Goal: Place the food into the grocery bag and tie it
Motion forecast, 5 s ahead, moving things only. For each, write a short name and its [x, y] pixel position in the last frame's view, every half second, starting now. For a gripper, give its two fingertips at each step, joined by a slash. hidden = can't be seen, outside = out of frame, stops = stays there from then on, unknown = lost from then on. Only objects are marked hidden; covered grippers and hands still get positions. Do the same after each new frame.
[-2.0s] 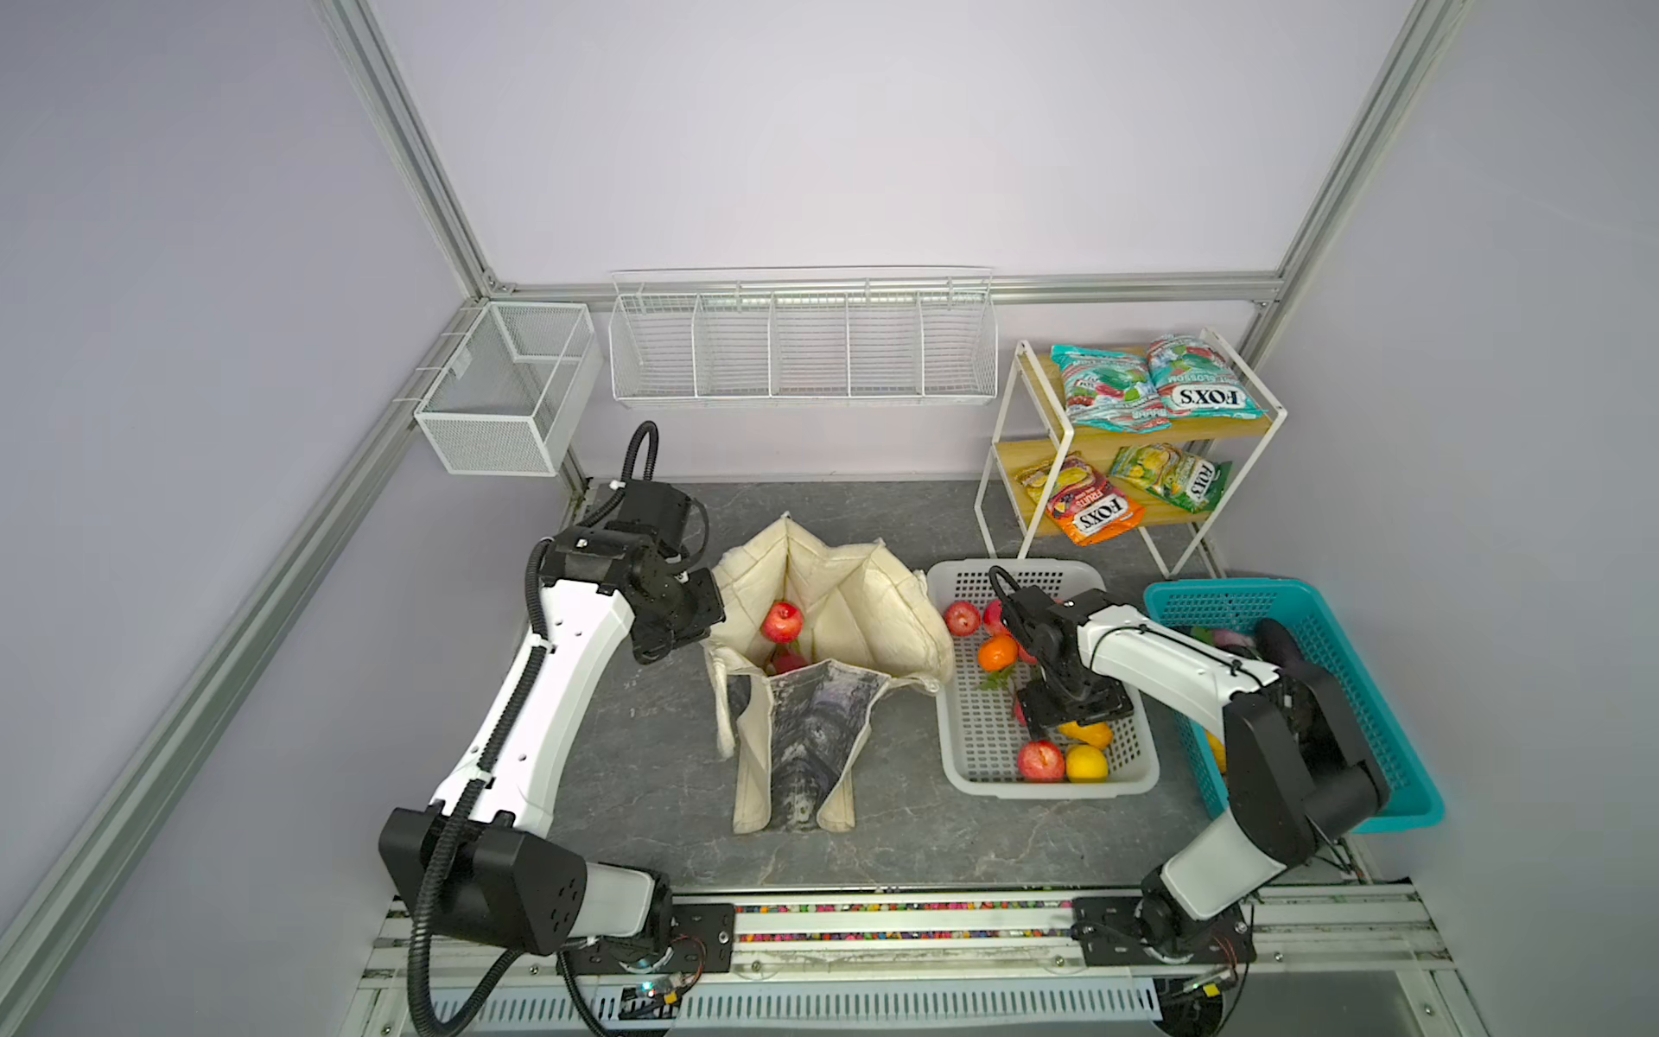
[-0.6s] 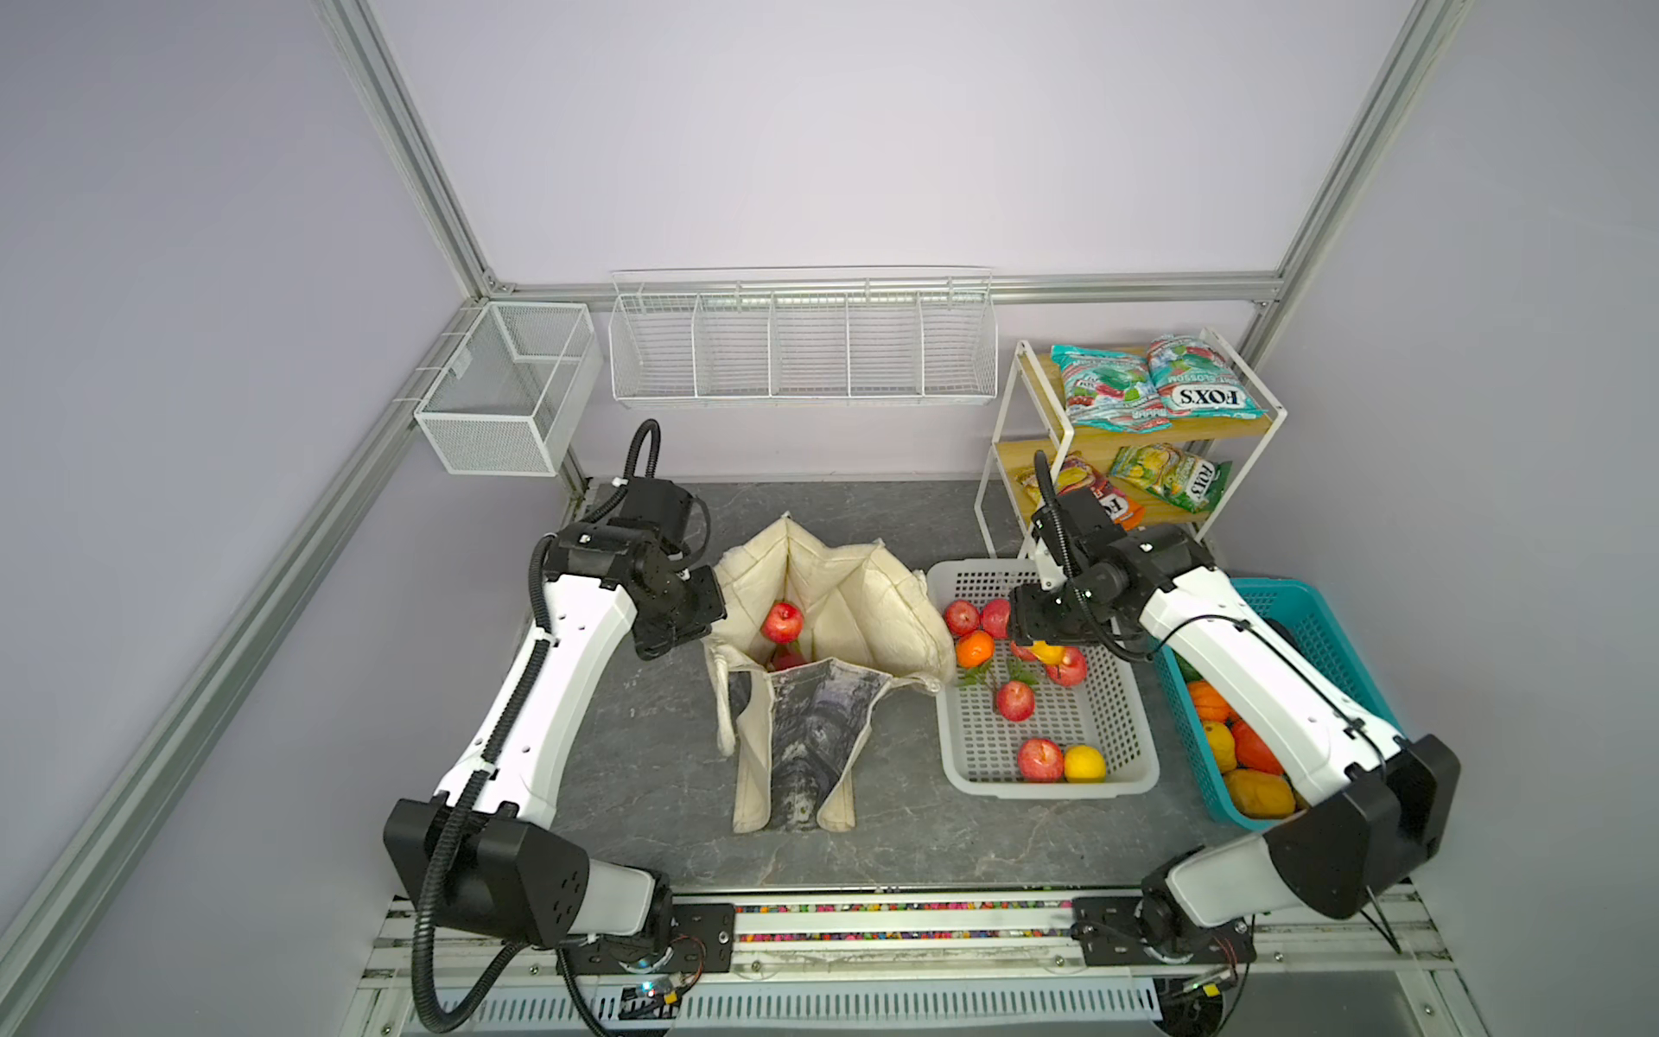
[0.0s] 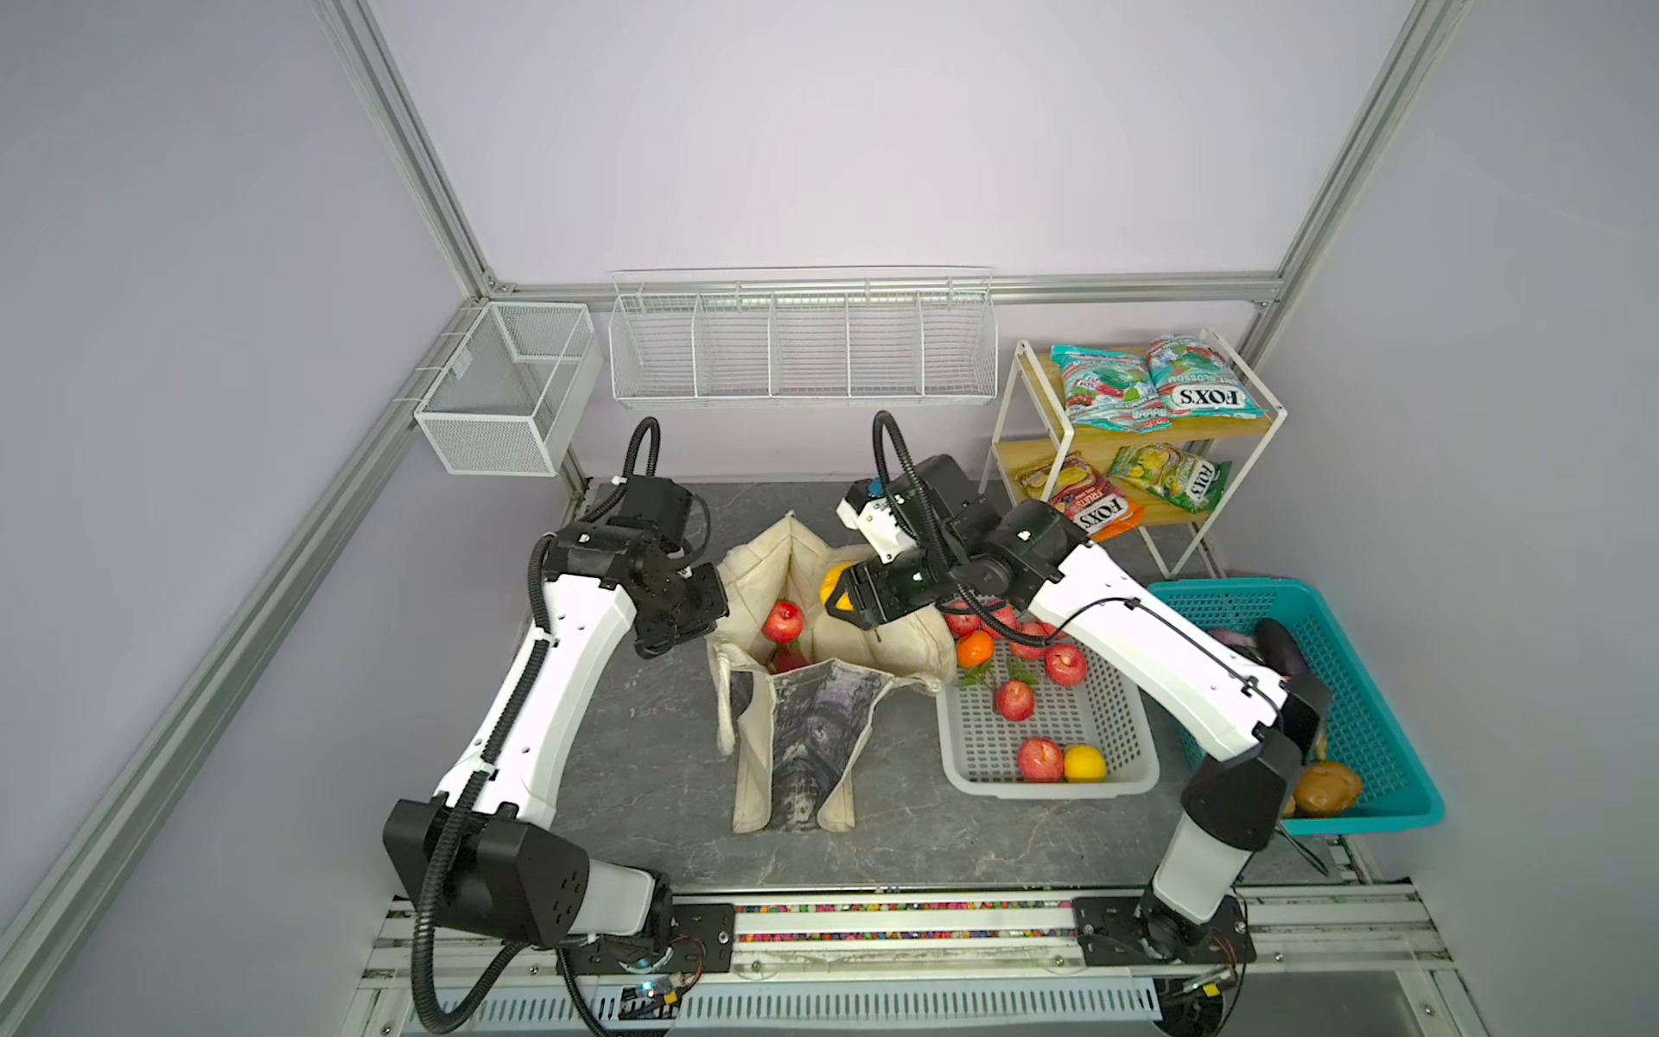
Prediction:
yellow-orange mango: [840, 588] [805, 607] [787, 633] [781, 652] hidden hidden hidden hidden hidden hidden hidden
robot's right gripper: [831, 608]/[864, 594] [790, 624]/[819, 606] [777, 651]/[805, 632] [777, 682]/[803, 662] [772, 689]/[810, 659] [776, 649]/[816, 615] [813, 580]/[862, 540] [993, 605]/[1059, 590] [1009, 699]/[1078, 695] [1005, 732]/[1072, 727] [1000, 742]/[1065, 736]

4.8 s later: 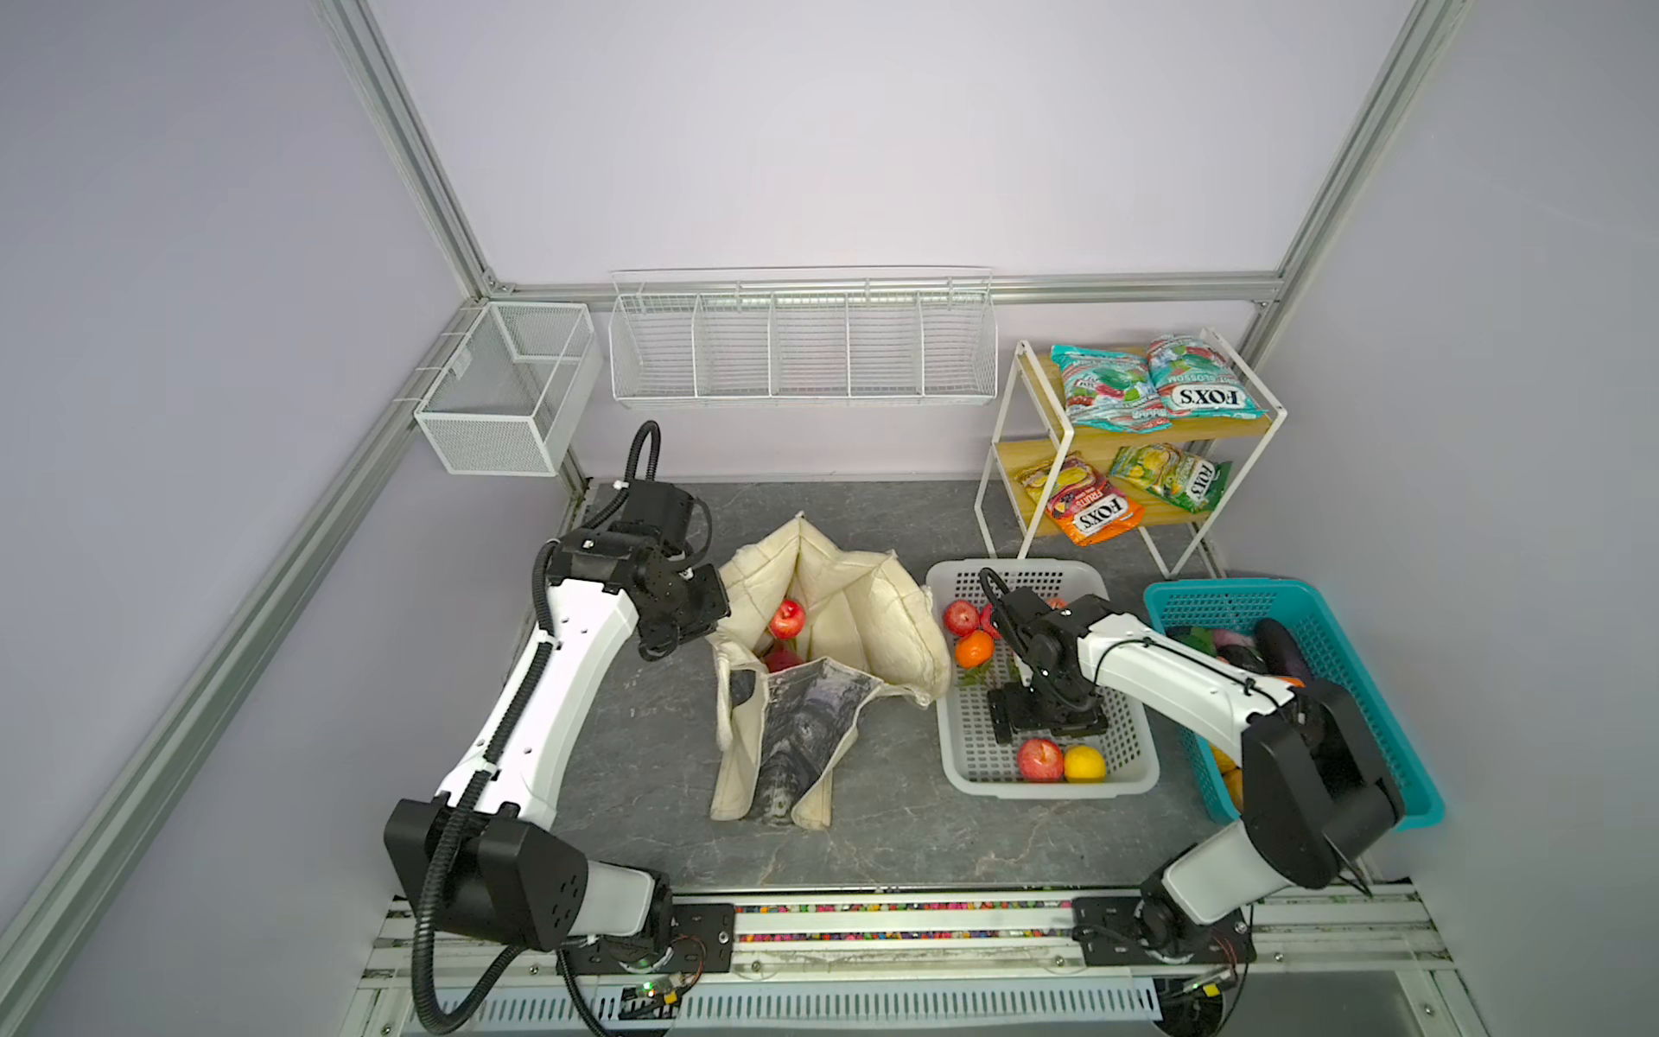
large red apple: [1040, 760] [1040, 761] [1040, 762] [1037, 753] [1032, 693] [1010, 619] [942, 589] [862, 599] [829, 618] [810, 634] [804, 639]
robot's right gripper: [1004, 740]/[1070, 734] [1000, 749]/[1065, 742] [1012, 758]/[1057, 753] [1015, 755]/[1053, 752] [1007, 680]/[1044, 679] [999, 603]/[1037, 605] [924, 566]/[956, 572] [841, 588]/[872, 589] [803, 610]/[833, 610] [791, 632]/[820, 626] [783, 647]/[810, 639]

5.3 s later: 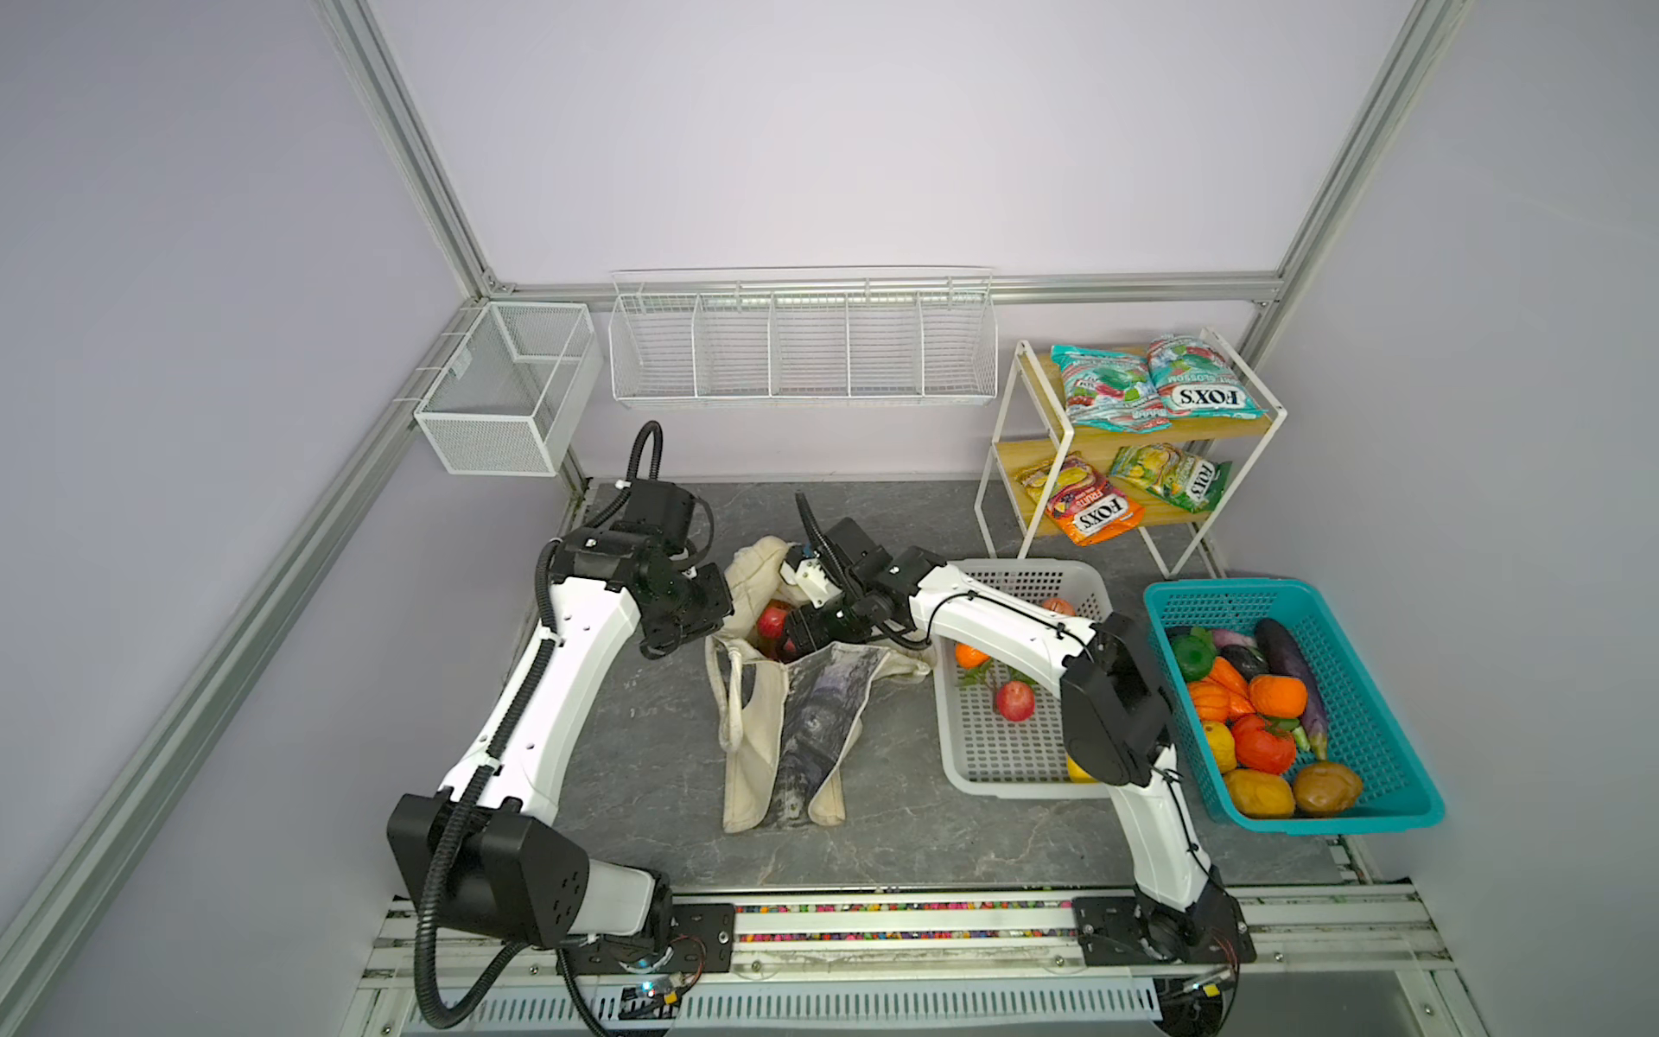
robot's left gripper: [719, 624]/[720, 623] [720, 624]/[721, 623] [718, 623]/[720, 623] [717, 623]/[718, 623] [715, 627]/[716, 626] [721, 621]/[723, 620] [721, 622]/[723, 621] [702, 631]/[703, 630] [687, 643]/[689, 642] [679, 652]/[681, 652] [679, 659]/[681, 659]
robot's right gripper: [778, 655]/[807, 646] [767, 669]/[808, 657] [769, 668]/[811, 655] [763, 619]/[809, 604] [801, 575]/[852, 553] [943, 593]/[1004, 581] [1005, 665]/[1074, 671] [1018, 675]/[1087, 685] [990, 669]/[1057, 686] [989, 683]/[1052, 704] [988, 687]/[1050, 710]

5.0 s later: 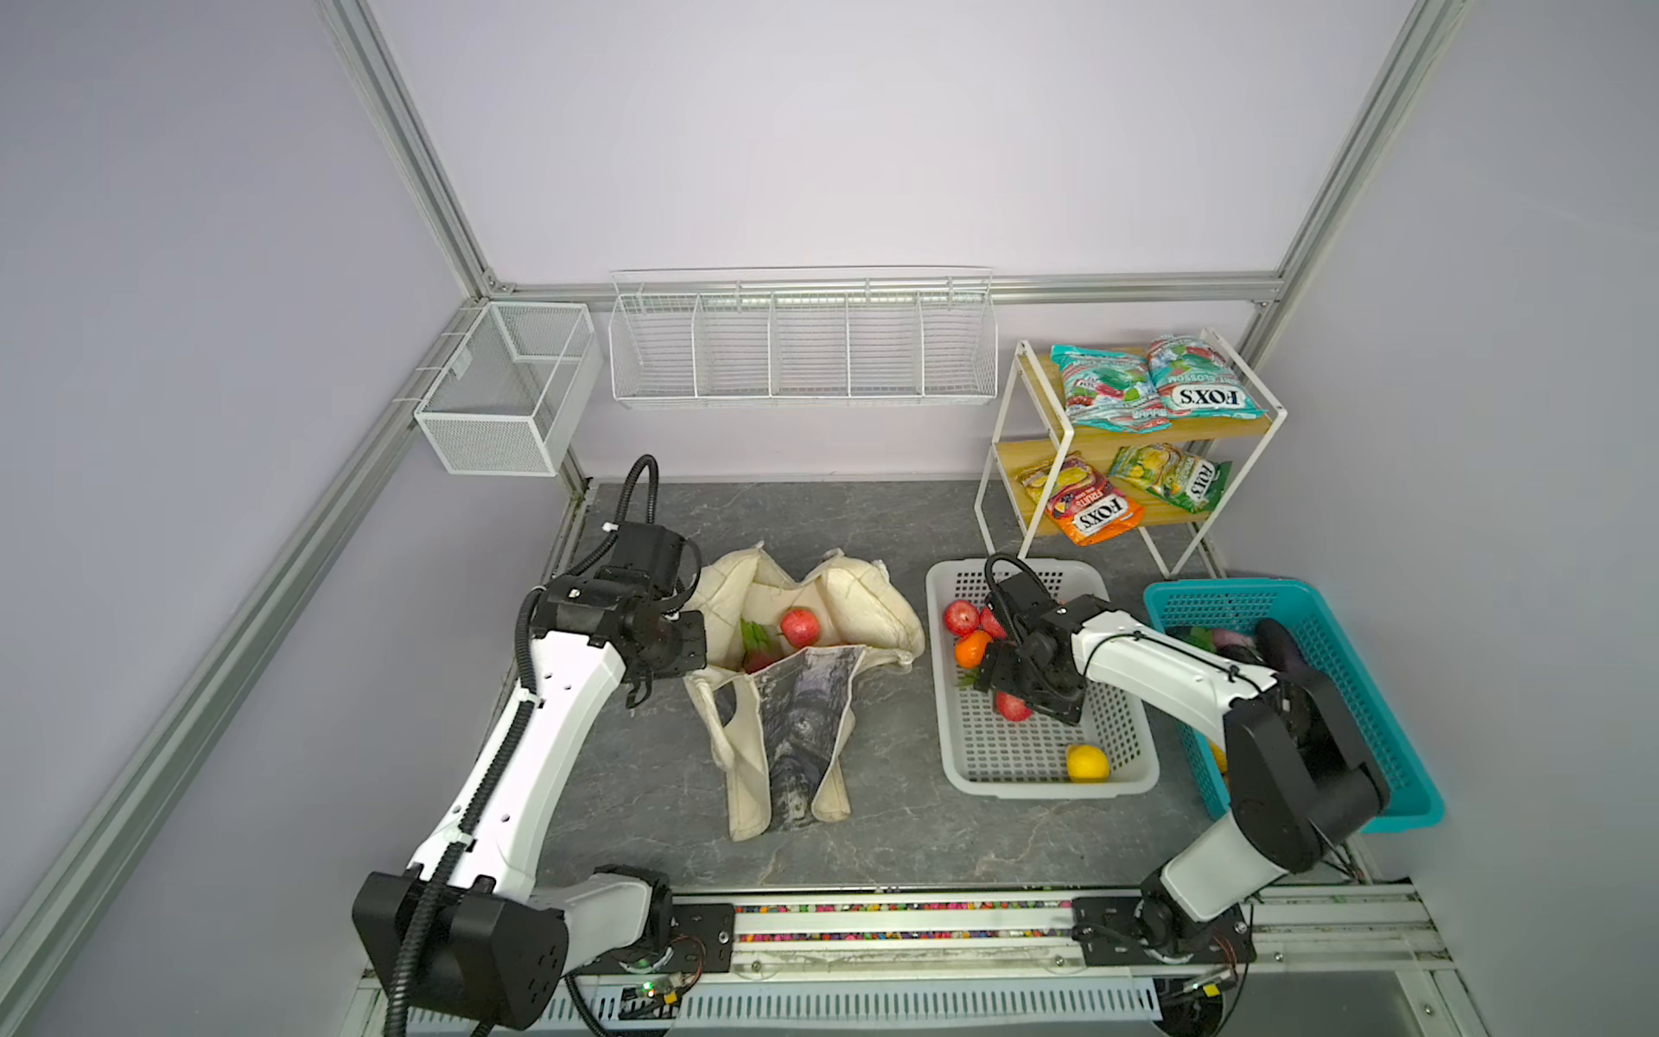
red apple: [1013, 700] [1013, 703] [1019, 692] [988, 628] [920, 588] [814, 578] [782, 621] [775, 640] hidden hidden hidden
robot's right gripper: [989, 687]/[1050, 710] [993, 695]/[1033, 711] [1002, 687]/[1033, 698] [1002, 640]/[1033, 650] [882, 581]/[914, 580] [793, 586]/[823, 579] [761, 640]/[790, 625] [759, 652]/[786, 636] [766, 666]/[793, 650] [775, 689]/[802, 672] [773, 703]/[809, 679]

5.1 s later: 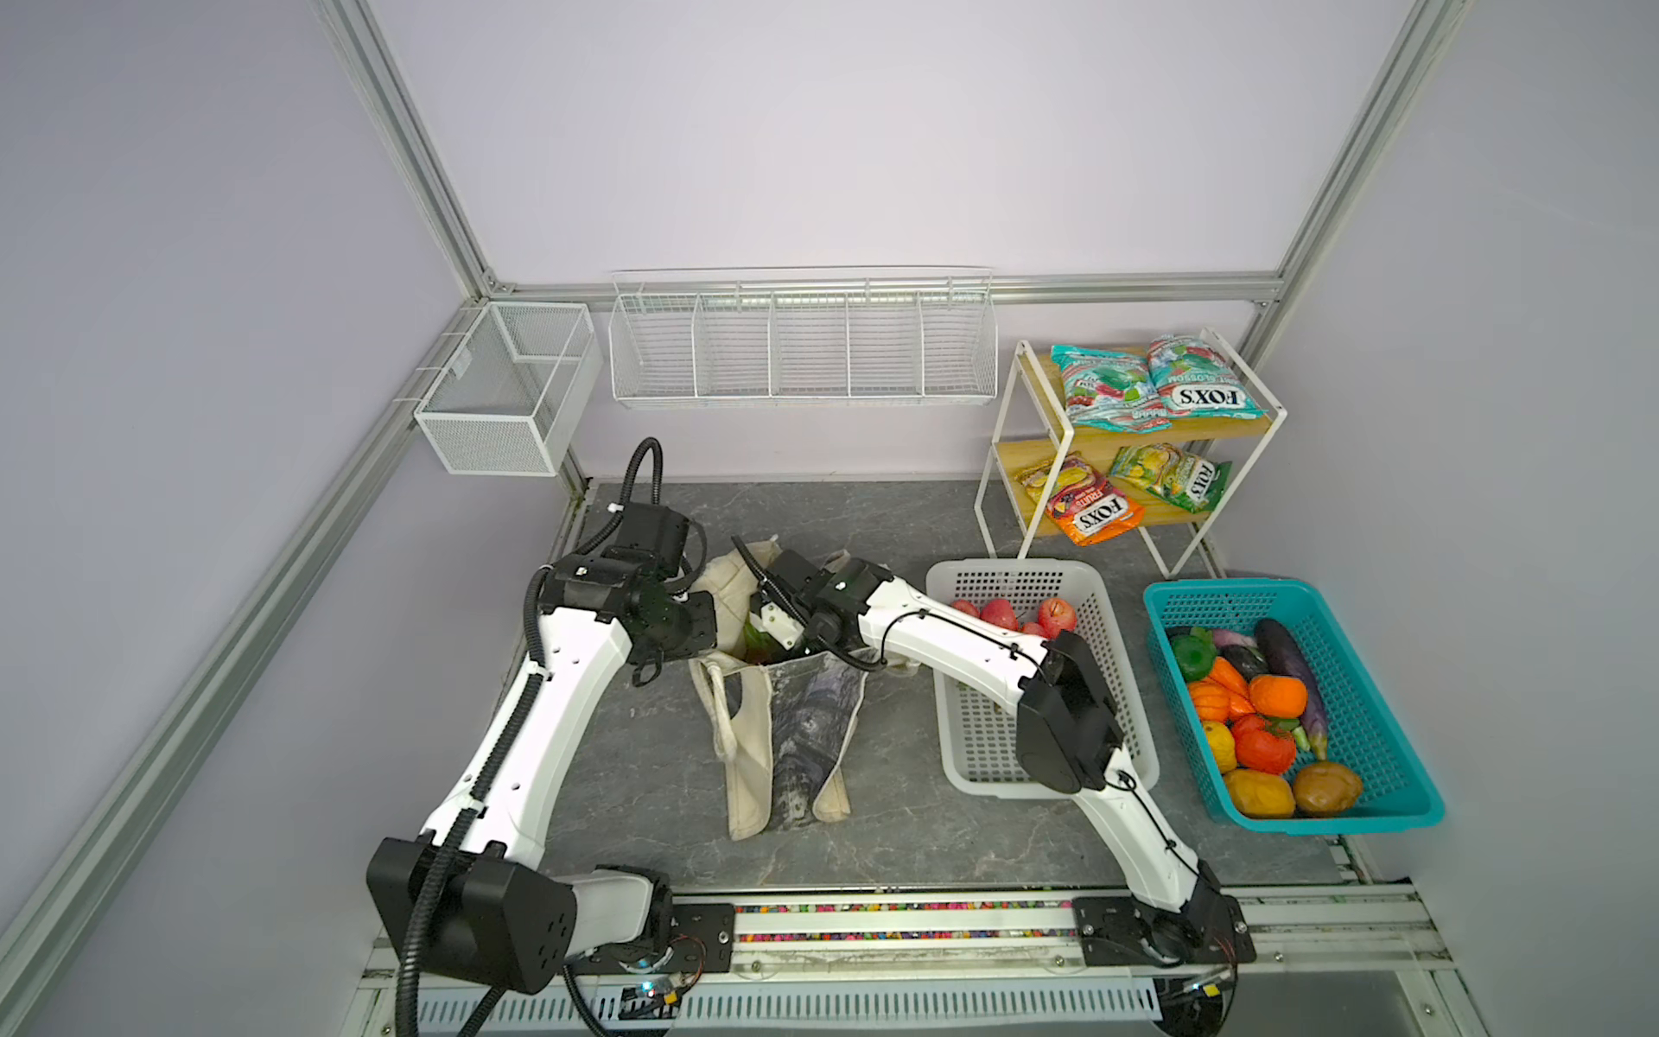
red apple: hidden hidden hidden [1065, 666] [1065, 666] [1065, 666] [1065, 666] [1065, 666] [1065, 666] [1063, 661] [1043, 627]
robot's right gripper: [771, 703]/[810, 678] [770, 692]/[813, 660] [766, 618]/[814, 581] [914, 538]/[981, 507] [1024, 590]/[1082, 615] [1066, 614]/[1087, 666] [1068, 627]/[1085, 684] [1062, 639]/[1077, 692] [1059, 645]/[1072, 694] [1057, 652]/[1066, 685] [1052, 629]/[1065, 665]

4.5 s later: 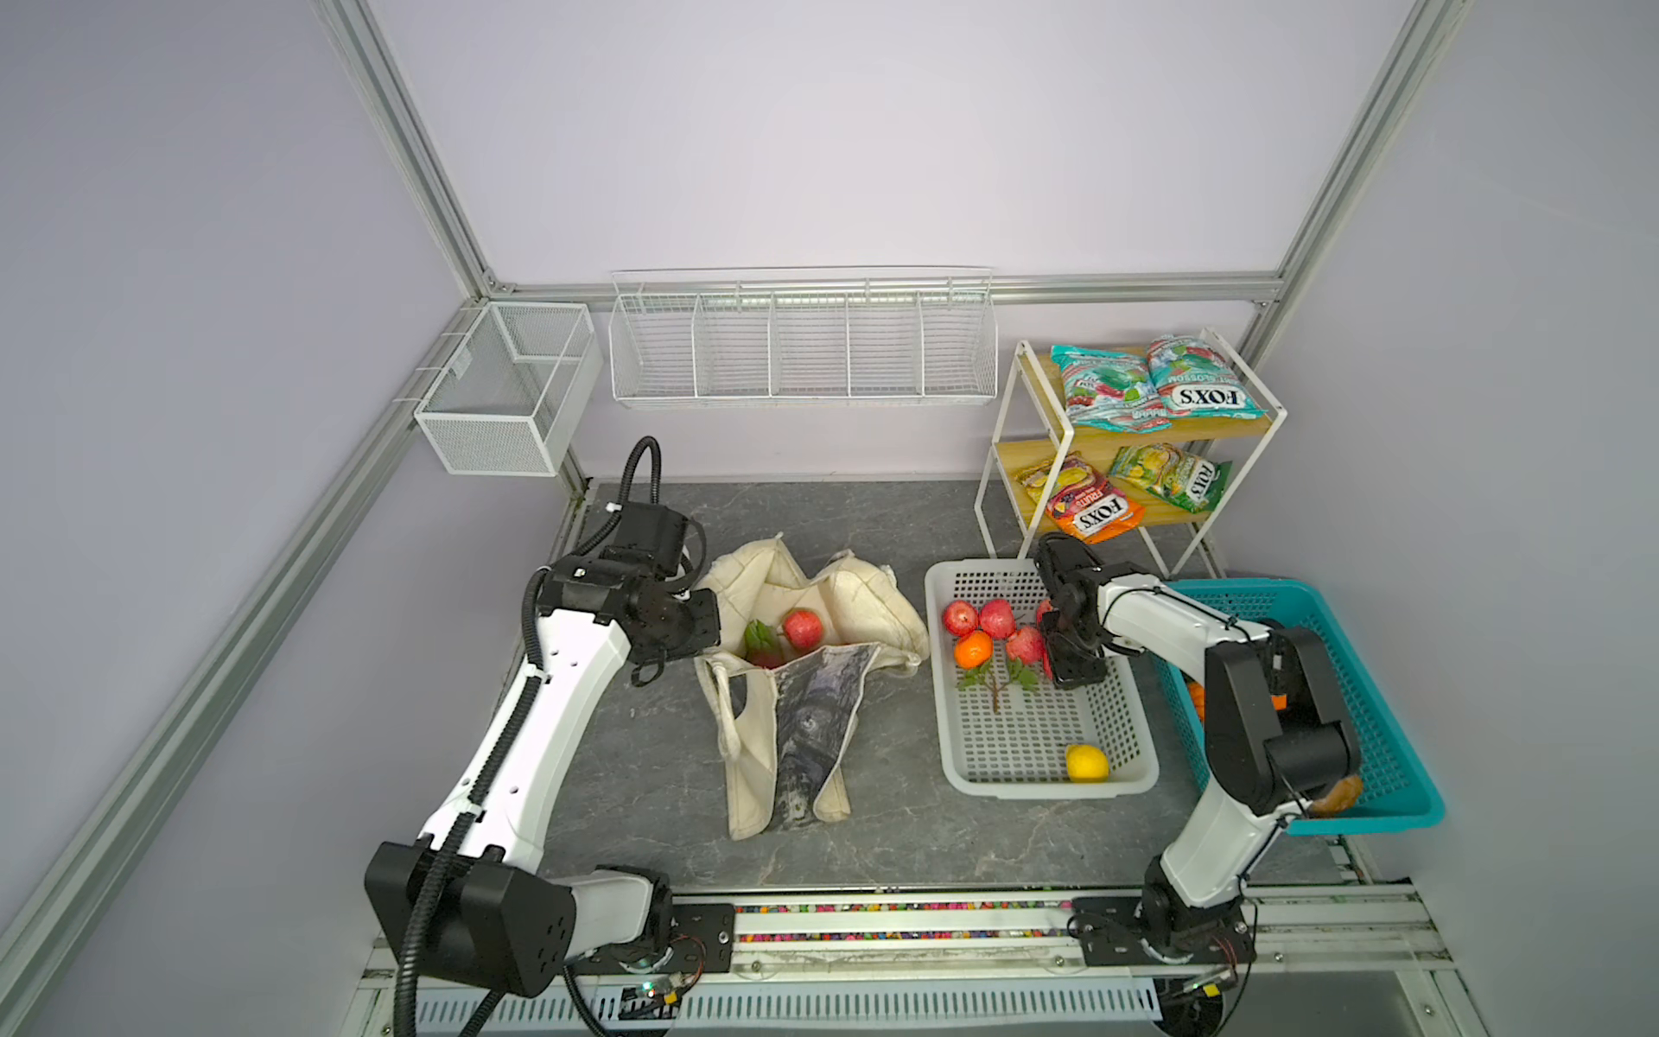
red apple: [1063, 661] [1043, 627] [987, 607] [875, 607] [785, 610] [785, 626] [788, 640] hidden hidden [804, 643] [804, 643]
robot's right gripper: [1057, 652]/[1066, 685] [1052, 629]/[1065, 665] [953, 563]/[986, 585] [811, 580]/[846, 576] [763, 618]/[795, 604] [761, 636]/[793, 622] [768, 657]/[799, 643] [776, 672]/[807, 657] [770, 676]/[812, 655] [759, 655]/[806, 631] [752, 585]/[803, 559]

